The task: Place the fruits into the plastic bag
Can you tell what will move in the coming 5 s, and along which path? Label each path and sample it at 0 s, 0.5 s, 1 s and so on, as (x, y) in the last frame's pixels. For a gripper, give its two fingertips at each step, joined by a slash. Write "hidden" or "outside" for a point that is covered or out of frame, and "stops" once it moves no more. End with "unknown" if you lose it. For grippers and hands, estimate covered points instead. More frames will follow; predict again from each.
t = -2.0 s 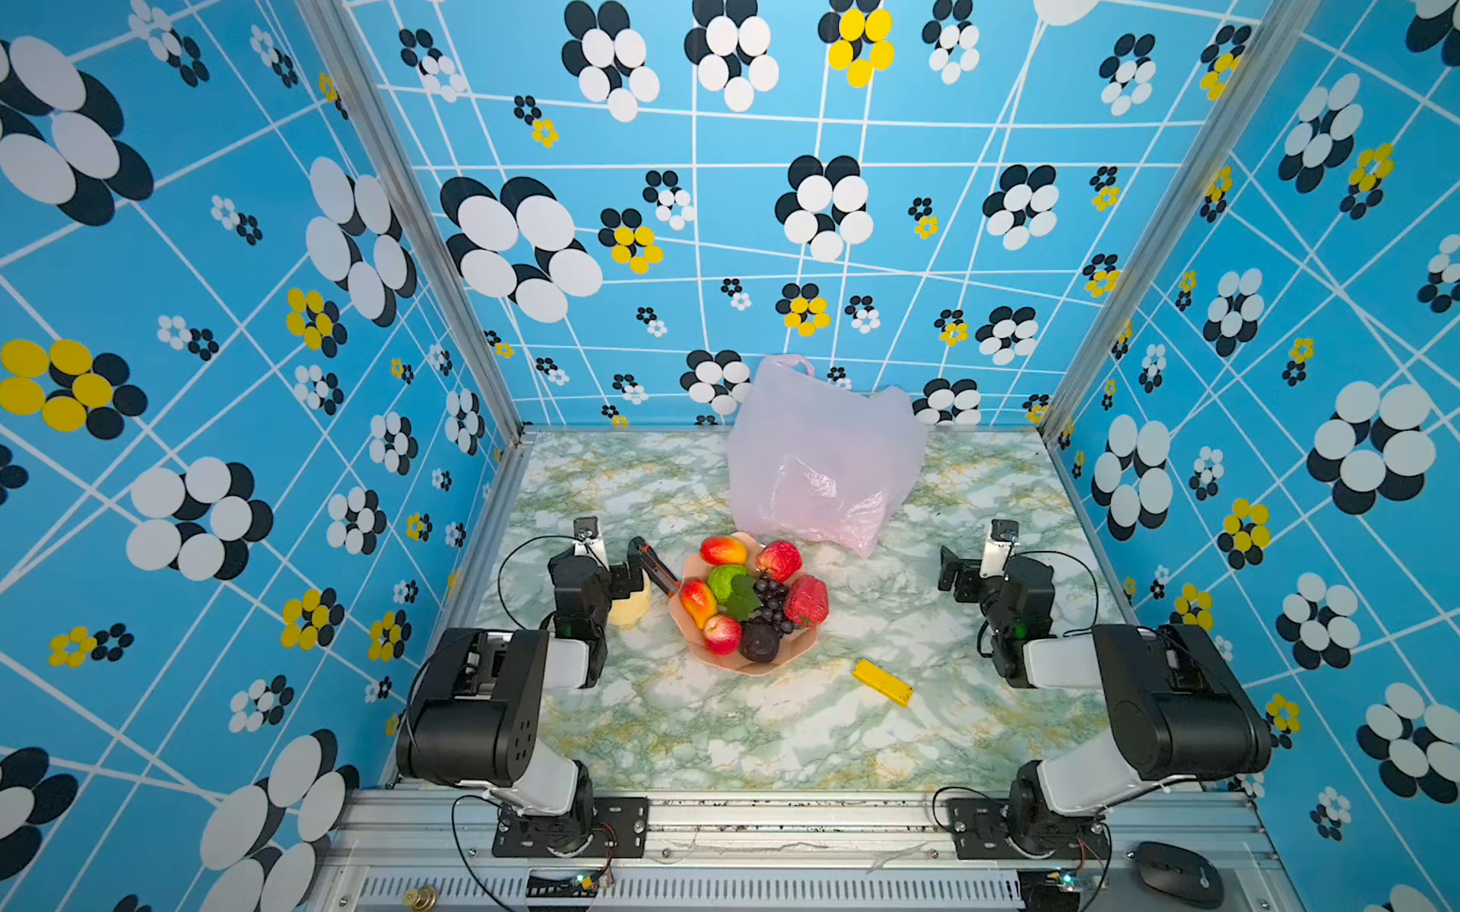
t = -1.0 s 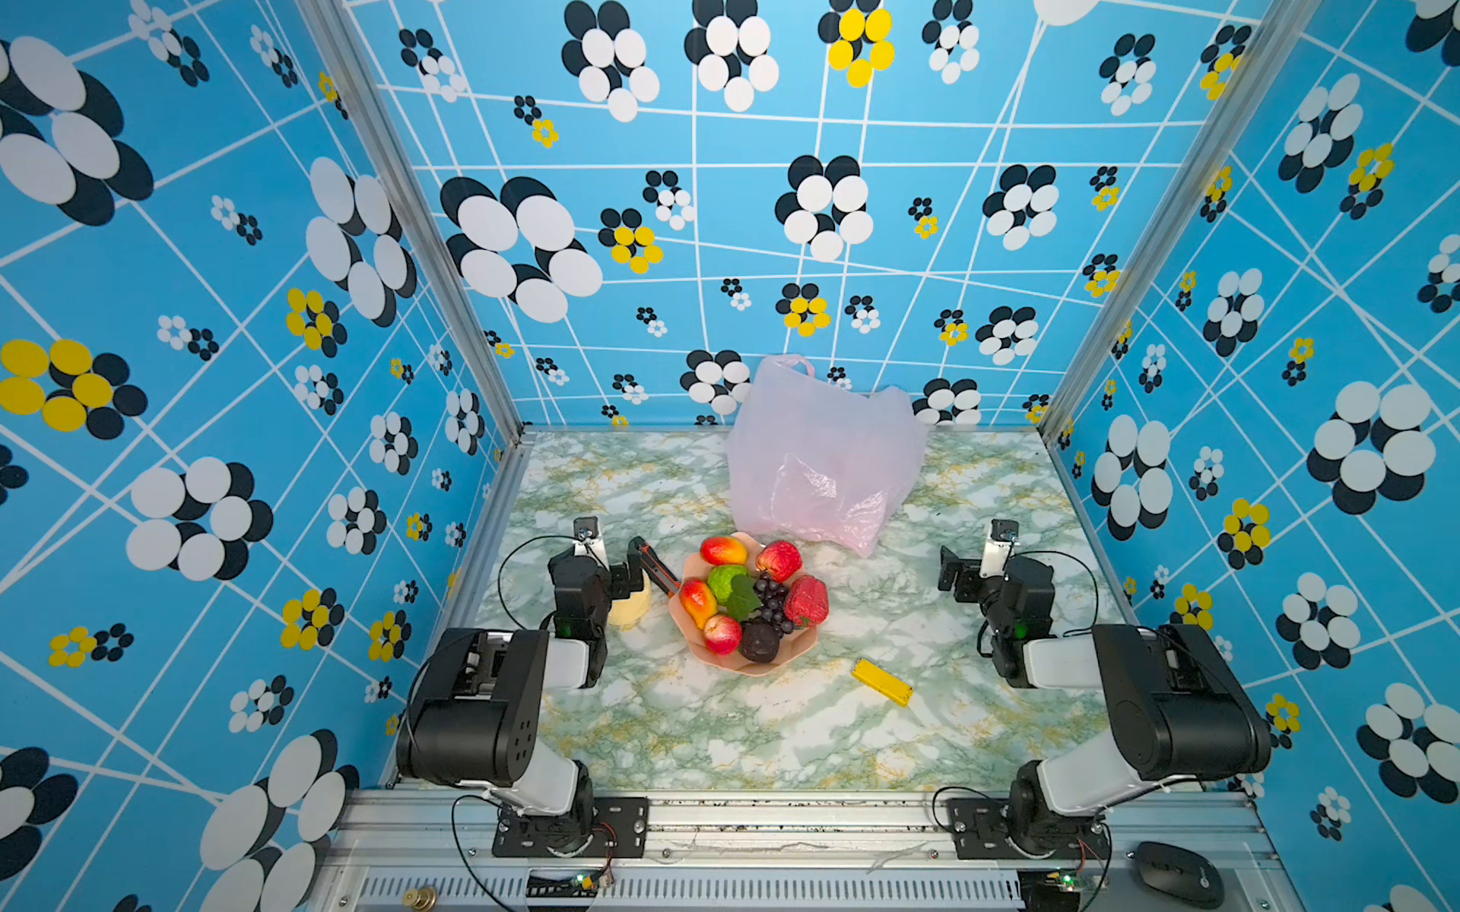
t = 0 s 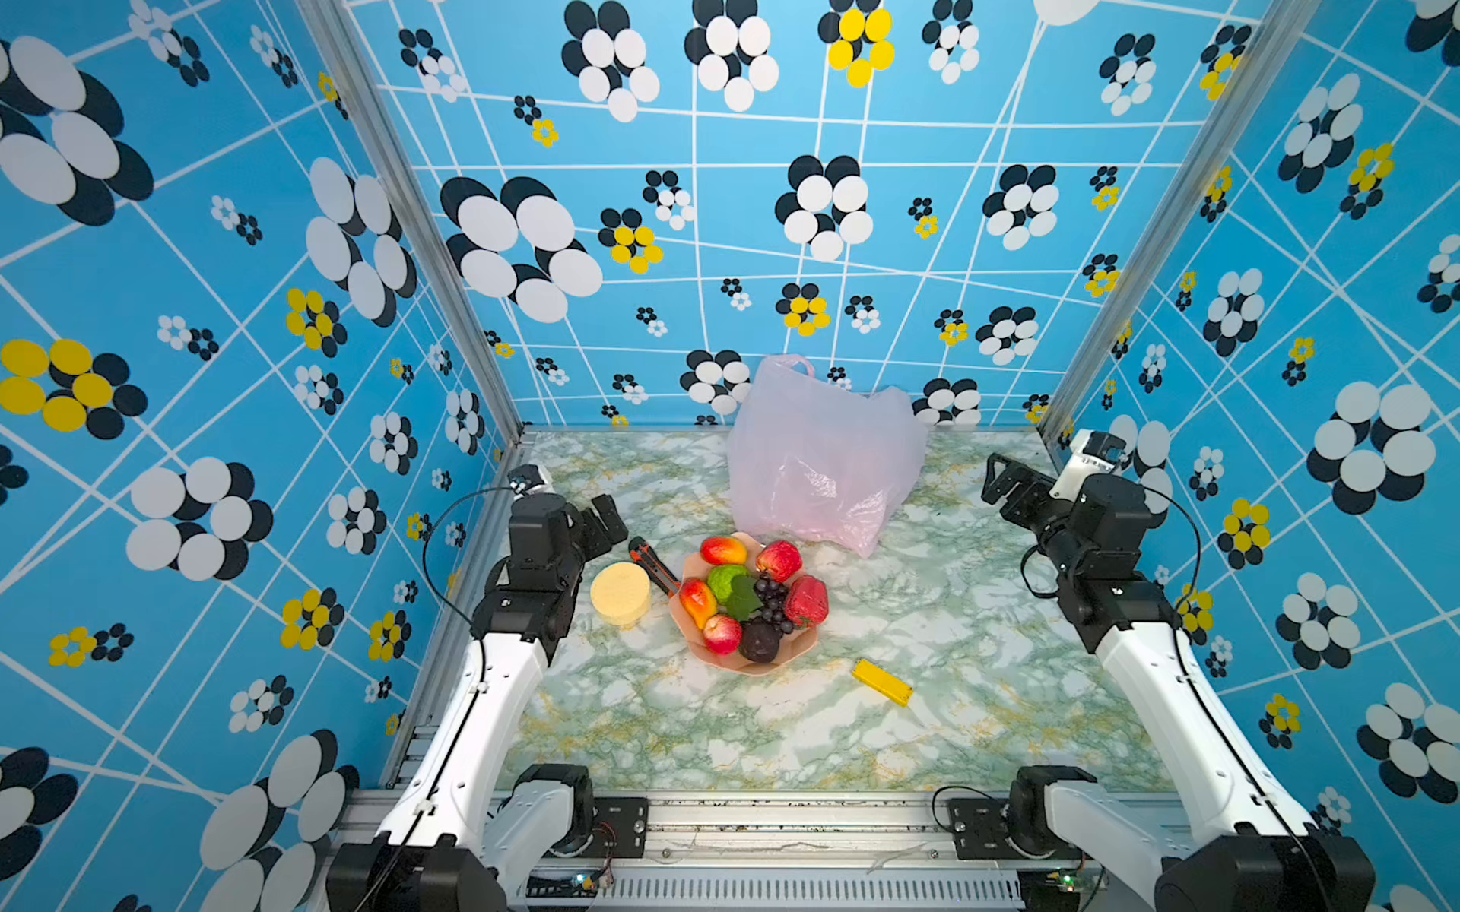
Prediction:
peach-coloured scalloped bowl: (748, 606) (748, 606) (748, 606) (748, 606) (748, 606) (748, 606) (759, 612) (771, 619) (783, 625) stops
red strawberry: (805, 600) (805, 600) (805, 600) (805, 600) (805, 600) (805, 600) (817, 608) (830, 616) (843, 622) stops
red apple: (778, 561) (778, 561) (778, 561) (778, 561) (778, 561) (778, 561) (792, 568) (805, 575) (816, 581) stops
red-orange mango: (723, 549) (723, 549) (723, 549) (723, 549) (723, 549) (723, 549) (735, 555) (748, 561) (759, 568) stops
red-orange mango: (698, 602) (698, 602) (698, 602) (698, 602) (698, 602) (698, 602) (708, 605) (719, 613) (731, 619) stops
green fruit: (728, 584) (728, 584) (728, 584) (728, 584) (728, 584) (728, 584) (738, 589) (751, 595) (761, 600) stops
dark grape bunch with leaf: (766, 602) (766, 602) (766, 602) (766, 602) (766, 602) (766, 602) (777, 609) (789, 616) (801, 621) stops
red-yellow peach: (721, 634) (721, 634) (721, 634) (721, 634) (721, 634) (721, 634) (731, 639) (744, 647) (756, 654) stops
dark round fruit: (760, 641) (760, 641) (760, 641) (760, 641) (760, 641) (760, 641) (770, 648) (783, 656) (795, 663) stops
robot's left gripper: (558, 523)/(612, 498) (626, 593)/(664, 562) (643, 605)/(677, 570) (647, 582)/(679, 547) (674, 541)/(705, 509) (698, 542)/(729, 513) (710, 543)/(743, 515) (728, 560)/(761, 533) (739, 567)/(773, 541) stops
robot's right gripper: (990, 458)/(1043, 482) (910, 538)/(942, 568) (883, 571)/(916, 601) stops

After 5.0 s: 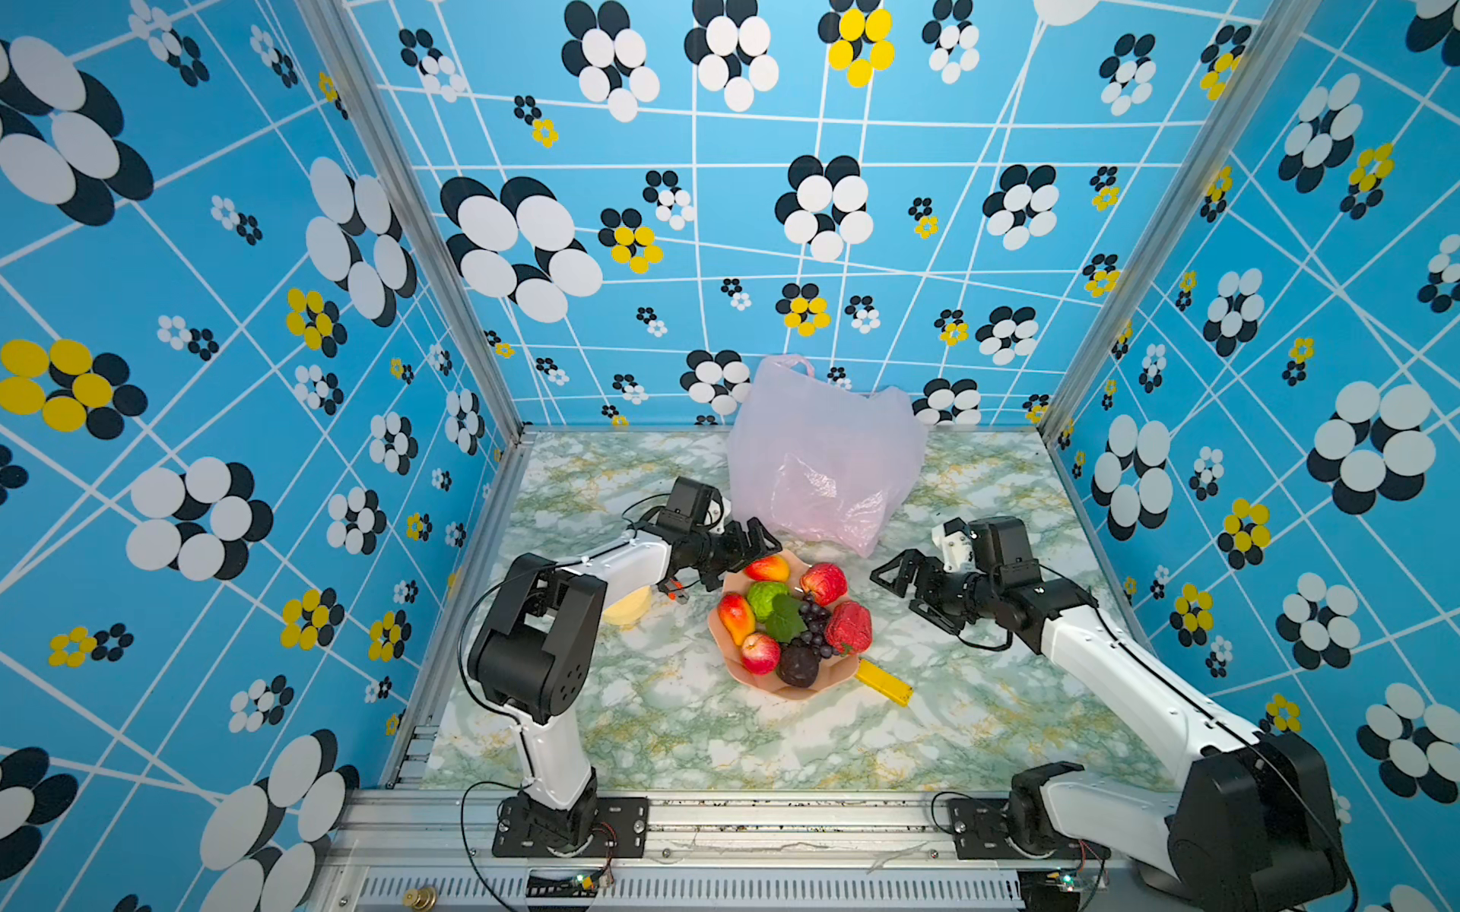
pink plastic bag: (821, 458) (821, 458) (821, 458) (818, 460) (813, 463) (808, 465) (797, 462) (785, 458) (755, 531) stops
robot's left gripper: (745, 568)/(779, 543) (731, 564)/(767, 539) (690, 540)/(723, 511) (671, 541)/(705, 512) (658, 536)/(693, 506) (655, 527)/(689, 496) (651, 513)/(679, 480) (630, 494)/(652, 460) (615, 506)/(650, 473) (558, 561)/(618, 536) (589, 565)/(632, 540)
robot's right gripper: (872, 577)/(909, 605) (874, 576)/(913, 603) (872, 523)/(915, 546) (895, 444)/(931, 473) (878, 442)/(897, 460) (876, 428)/(877, 428) (820, 394)/(822, 392) (849, 438)/(850, 436) (847, 486)/(848, 484) (844, 496)/(845, 493) (848, 501)/(849, 498)

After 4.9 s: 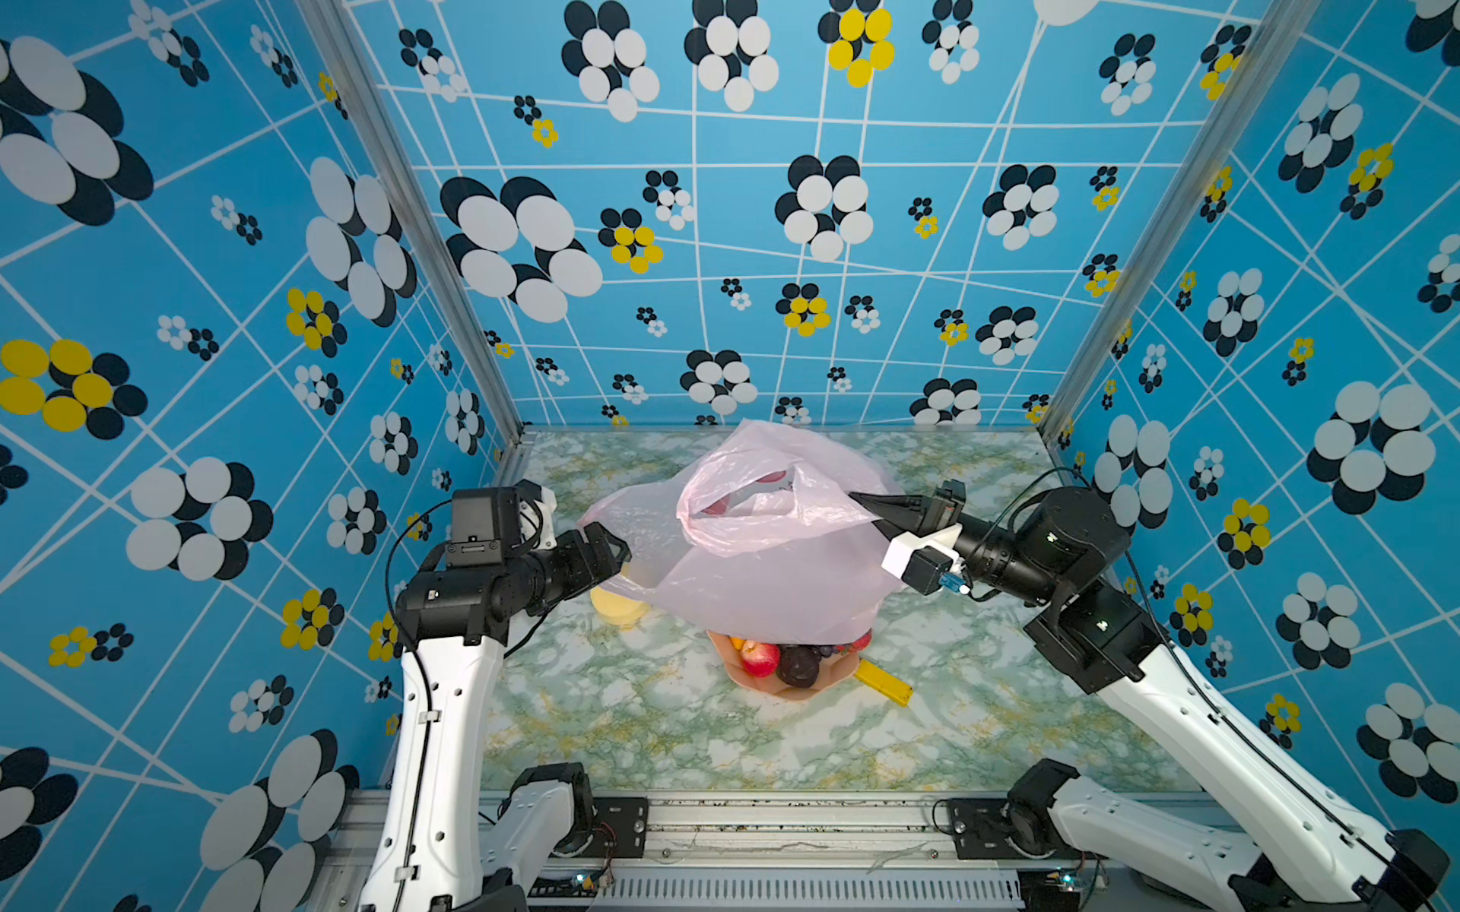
pink plastic bag: (755, 538) (763, 542) (811, 530) (839, 523) (839, 524) (837, 528) (829, 525) (812, 463) (785, 338) (779, 436) (771, 496)
robot's left gripper: (585, 571)/(630, 545) (626, 526)/(627, 526) (704, 466)/(704, 466) (749, 472)/(749, 472) (763, 458)/(763, 458) (789, 450)/(789, 450) (787, 446)/(787, 446) (750, 363)/(750, 363) (689, 413)/(689, 413) (736, 502)/(736, 502) (749, 504)/(749, 504)
robot's right gripper: (847, 500)/(849, 497) (844, 519)/(868, 469) (968, 462)/(996, 446) (958, 461)/(1010, 464) (849, 392)/(898, 407) (816, 387)/(851, 397) (801, 393)/(817, 397) (824, 307)/(825, 307) (857, 383)/(858, 382) (875, 493)/(902, 496) (814, 537)/(866, 533)

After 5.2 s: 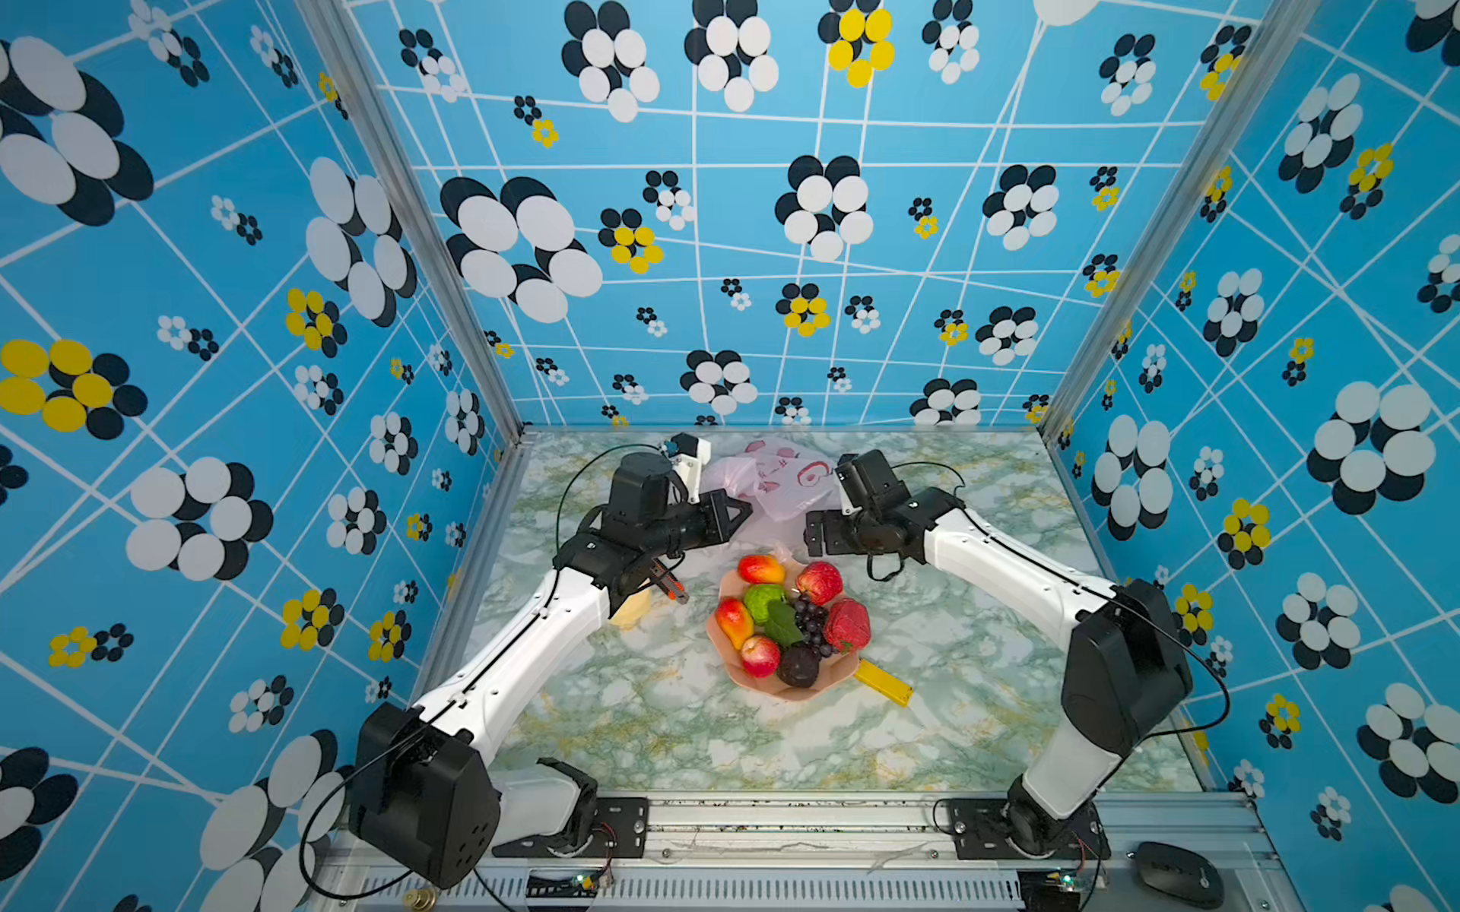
pink plastic bag: (766, 497) (769, 497) (771, 499) (769, 500) (766, 484) (744, 404) (729, 397) (711, 474) (726, 488) (738, 495) (744, 498)
robot's left gripper: (751, 505)/(751, 505) (750, 507)/(750, 507) (744, 507)/(744, 507) (734, 510)/(734, 510) (719, 510)/(719, 510) (707, 366)/(707, 366) (691, 497)/(691, 497) (665, 526)/(665, 526) (685, 528)/(685, 528) (701, 532)/(701, 532) (700, 535)/(700, 535)
robot's right gripper: (806, 537)/(860, 535) (832, 525)/(868, 527) (808, 524)/(853, 523) (836, 538)/(872, 538) (854, 520)/(856, 520) (818, 332)/(820, 331) (799, 453)/(801, 452) (810, 475)/(811, 475) (815, 486)/(850, 490) (848, 588)/(899, 590) (831, 626)/(882, 632)

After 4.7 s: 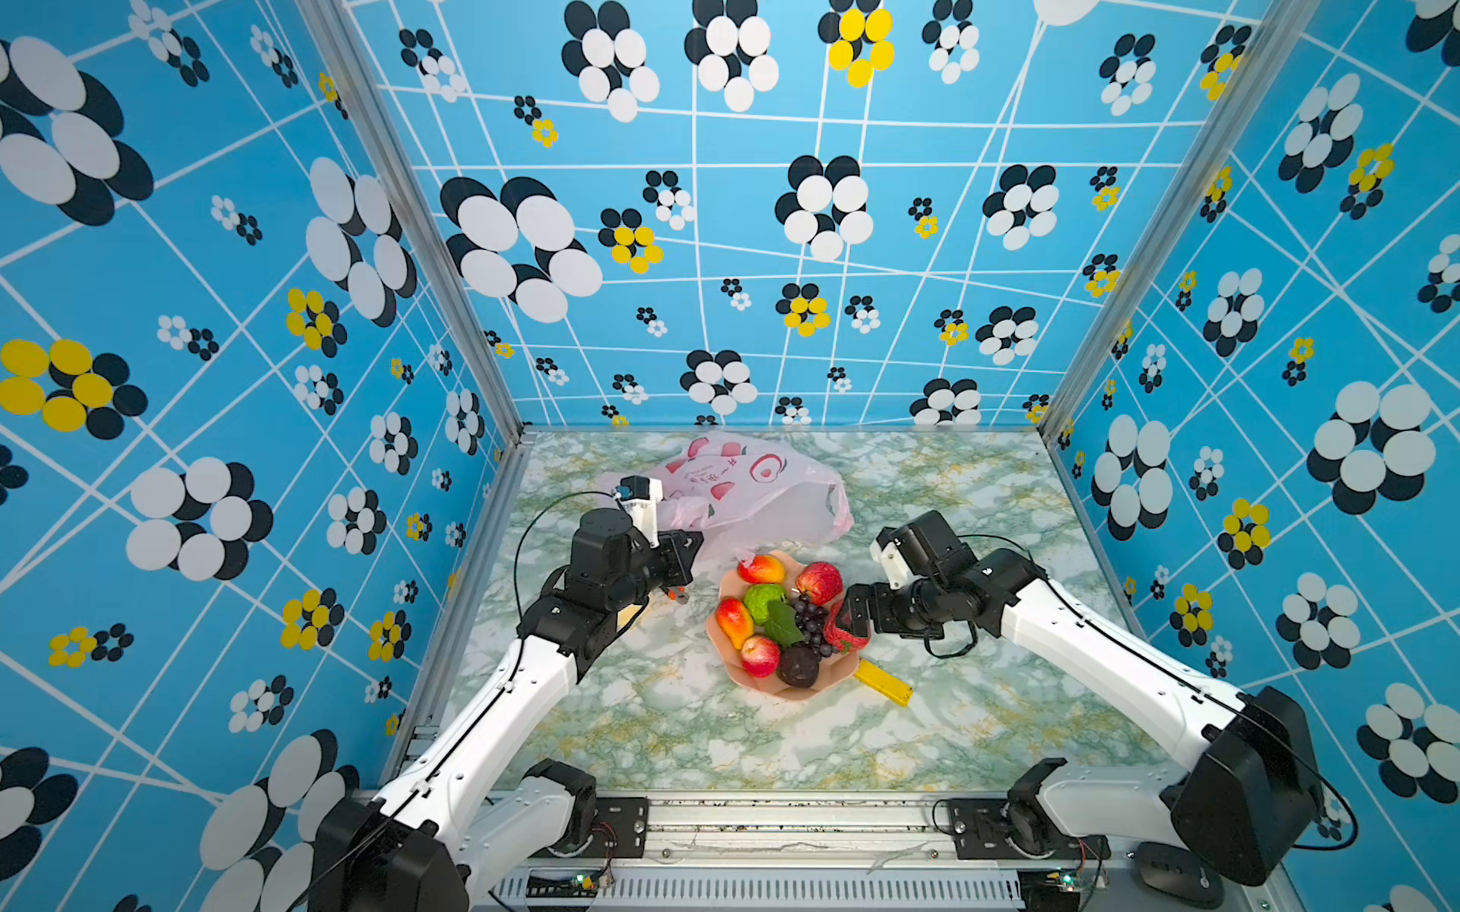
pink plastic bag: (744, 497) (744, 499) (744, 499) (740, 499) (727, 499) (711, 497) (709, 496) (710, 497) (719, 501) (728, 507) (728, 508)
red strawberry: (846, 625) (846, 625) (846, 620) (812, 581) (762, 535) (730, 510) (723, 499) hidden hidden hidden hidden
robot's left gripper: (703, 534)/(703, 534) (701, 535)/(701, 535) (701, 537)/(701, 537) (700, 536)/(700, 536) (710, 532)/(710, 532) (730, 533)/(730, 533) (739, 529)/(739, 529) (736, 529)/(736, 529) (730, 546)/(730, 546) (724, 555)/(724, 555) (726, 560)/(726, 560)
robot's right gripper: (838, 623)/(891, 626) (830, 626)/(873, 633) (833, 629)/(865, 634) (826, 591)/(853, 599) (750, 540)/(772, 551) (722, 509)/(741, 524) (692, 510)/(713, 526) (683, 501)/(710, 522) (768, 476)/(800, 492) (795, 498)/(829, 511) (813, 590)/(859, 586)

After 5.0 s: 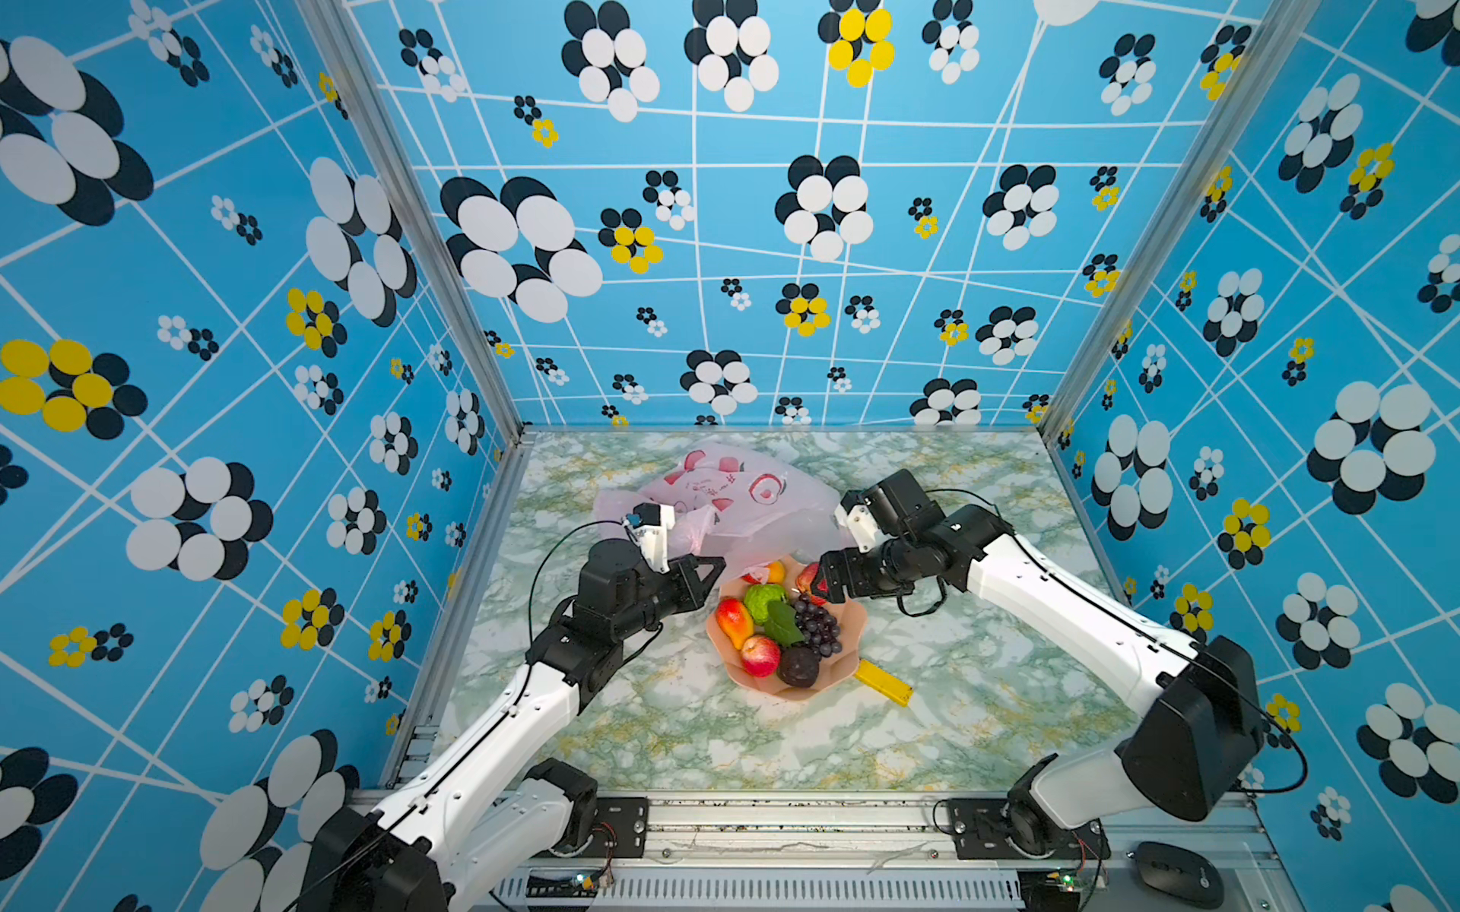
red apple: (819, 584) (819, 584) (819, 584) (816, 583) (815, 582) (804, 571) (786, 553) (746, 552) (719, 543) (698, 541) (692, 542)
robot's right gripper: (813, 590)/(859, 586) (803, 597)/(848, 588) (800, 596)/(845, 586) (794, 596)/(838, 587) (798, 592)/(829, 586) (793, 586)/(822, 584) (785, 566)/(809, 573) (738, 554)/(761, 560) (711, 544)/(736, 553) (700, 491)/(735, 509) (754, 477)/(789, 499)

